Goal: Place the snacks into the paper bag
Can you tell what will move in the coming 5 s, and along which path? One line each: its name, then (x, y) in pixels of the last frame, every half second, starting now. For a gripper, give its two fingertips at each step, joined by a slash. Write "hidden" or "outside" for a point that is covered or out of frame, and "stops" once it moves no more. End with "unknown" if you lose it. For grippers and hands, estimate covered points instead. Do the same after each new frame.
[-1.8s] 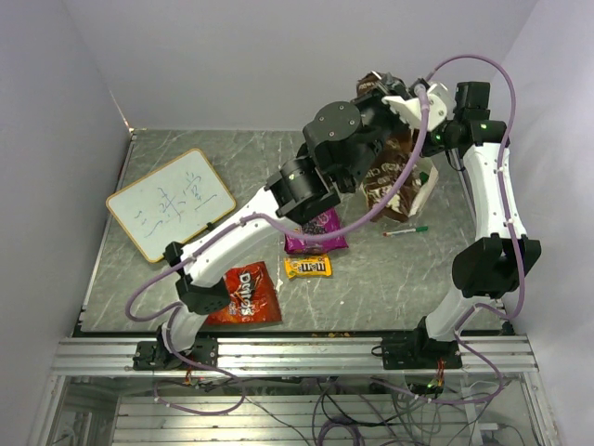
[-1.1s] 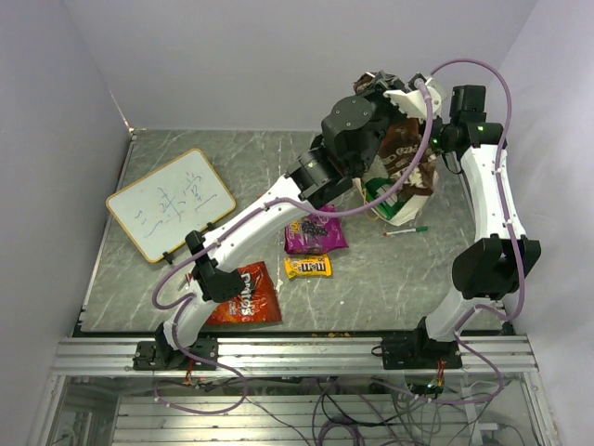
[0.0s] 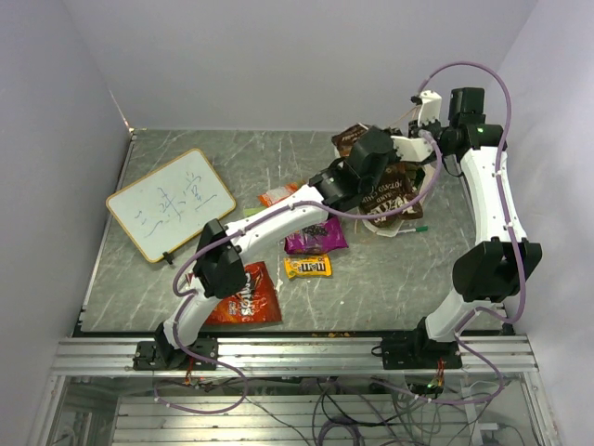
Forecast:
paper bag: (388, 184) (391, 182) (392, 179) (388, 174) (385, 171) (381, 169) (380, 167) stops
brown chip bag: (382, 178) (379, 160) (378, 150) (378, 175) (377, 189) (368, 199) (358, 198) (355, 194) (357, 196) (361, 198) (364, 197)
green and white snack bag: (390, 190) (389, 192) (388, 191) (391, 180) (389, 171) (381, 169) stops
robot's left gripper: (375, 126)/(375, 127) (371, 122)/(371, 122) (372, 91)/(373, 91) (382, 148)/(382, 149) (388, 189)/(388, 189) (397, 211)/(397, 224) (380, 220)/(375, 245) (346, 239)/(333, 256) (354, 221)/(342, 237) (348, 219)/(336, 235) (349, 227)/(343, 235)
robot's right gripper: (401, 158)/(401, 158) (401, 153)/(401, 153) (399, 153)/(399, 153) (401, 151)/(401, 151) (400, 149)/(400, 149) (401, 145)/(401, 145) stops

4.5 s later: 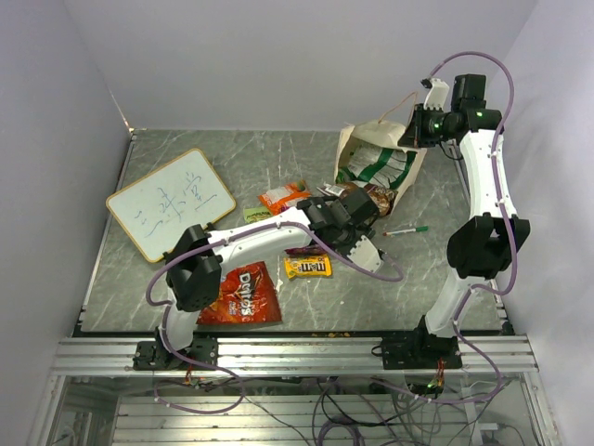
paper bag: (379, 165) (379, 165) (381, 161) (385, 174) (386, 177) stops
brown chip bag: (361, 198) (364, 197) (370, 190) (375, 175) (376, 172) stops
robot's left gripper: (348, 220)/(336, 236) (349, 229)/(345, 233) (362, 200)/(362, 200) (367, 163)/(367, 163) (364, 157)/(364, 157) (374, 172)/(374, 173) (371, 164)/(371, 164) stops
robot's right gripper: (398, 143)/(398, 143) (398, 143)/(398, 143) (403, 135)/(403, 135) (413, 141)/(413, 141) (419, 143)/(419, 143) (413, 143)/(414, 143) (417, 126)/(431, 122) (412, 128)/(433, 118) (380, 159)/(391, 152) (384, 143)/(395, 136) (378, 163)/(386, 158)

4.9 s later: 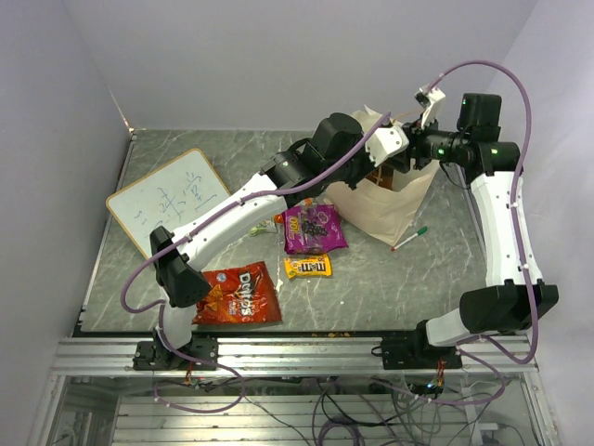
brown chip bag: (377, 170) (376, 165) (378, 160) (384, 161) (387, 157) (386, 157) (380, 165) (376, 171) stops
robot's right gripper: (379, 159)/(389, 153) (377, 152)/(377, 152) (379, 137)/(379, 137) (390, 161)/(390, 161) (399, 154)/(399, 154) (399, 136)/(399, 136) (388, 172)/(388, 172) (369, 182)/(371, 180) (364, 181)/(370, 173) (376, 168)/(393, 151) (379, 154)/(393, 144)

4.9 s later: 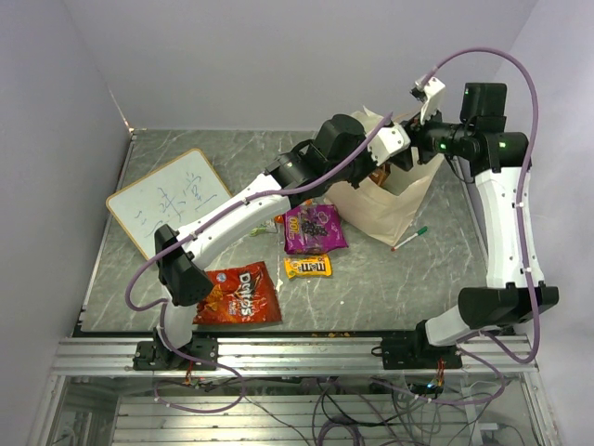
paper bag: (384, 179) (384, 179) (383, 179) (383, 179) (383, 180) (389, 194) (391, 200) (391, 200) (391, 200) (391, 191) (389, 189)
green and white snack bag: hidden (385, 196) (385, 196) hidden hidden hidden hidden (385, 211) stops
green-capped marker: (409, 238) (409, 238) (409, 238) (409, 238) (410, 238) (417, 246) stops
robot's left gripper: (371, 160)/(372, 161) (371, 161)/(371, 161) (371, 162)/(371, 162) (371, 162)/(371, 163) (375, 155)/(375, 155) (386, 152)/(386, 153) (367, 173)/(367, 173) (366, 169)/(366, 170) (366, 169)/(366, 169) (362, 165)/(362, 165) (345, 152)/(358, 181)
robot's right gripper: (383, 156)/(398, 143) (372, 159)/(372, 159) (371, 189)/(371, 189) (364, 197)/(366, 195) (365, 176)/(380, 165) (384, 164)/(403, 153) (383, 154)/(403, 144) (431, 151)/(455, 143) (430, 170)/(441, 167) (425, 147)/(425, 147) (418, 152)/(418, 152)

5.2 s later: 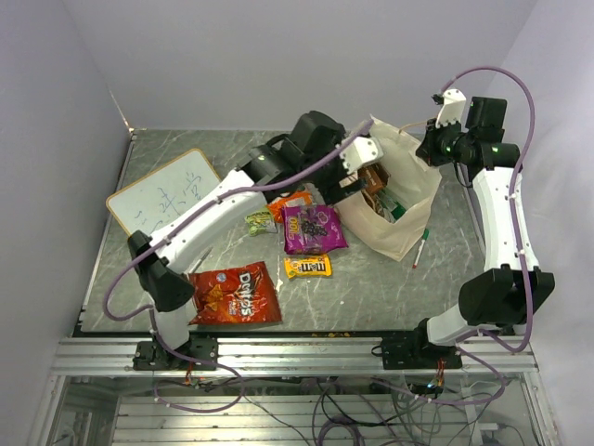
brown chip bag: (372, 176) (371, 173) (371, 173) (369, 175) (365, 179) (362, 184) (360, 188) (359, 190) stops
red Doritos bag: (236, 295) (236, 295) (236, 295) (235, 286) (234, 265) (232, 244) (237, 191) (314, 128) (376, 121) (397, 151) (411, 180)
robot's left gripper: (329, 154)/(345, 189) (231, 197)/(248, 224) (190, 262)/(203, 280) (193, 281)/(199, 288) (201, 269)/(201, 270) (211, 235)/(211, 236) (233, 171)/(234, 171) (313, 104)/(313, 104) (374, 95)/(375, 95) (418, 135)/(418, 135) (422, 162)/(422, 162)
robot's right gripper: (417, 152)/(417, 152) (416, 152)/(416, 152) (416, 153)/(416, 153) (416, 153)/(416, 153) (416, 153)/(416, 153) (409, 152)/(409, 152) (405, 154)/(405, 154) (403, 154)/(403, 154) (402, 156)/(402, 156) (405, 157)/(405, 157) (406, 158)/(406, 158)

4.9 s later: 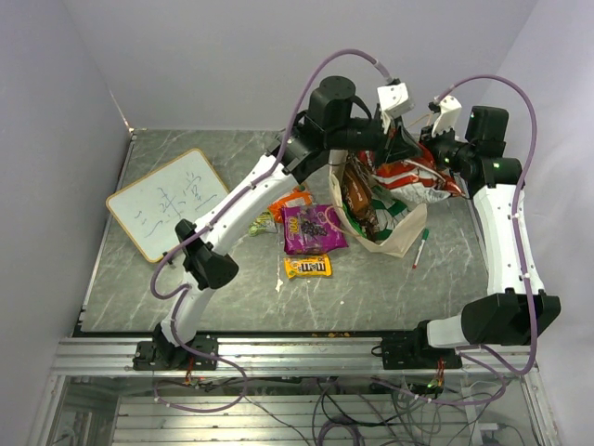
red Doritos bag: (414, 176) (396, 204) (386, 202) stops
robot's left gripper: (424, 152)/(424, 153) (408, 180)/(408, 181) (380, 173)/(381, 177) (381, 180)/(387, 200) (377, 144)/(389, 182) (319, 157)/(335, 192) (264, 196)/(286, 214) (273, 213)/(293, 221) (280, 231)/(294, 234) (290, 233)/(292, 233) (288, 219)/(288, 219)

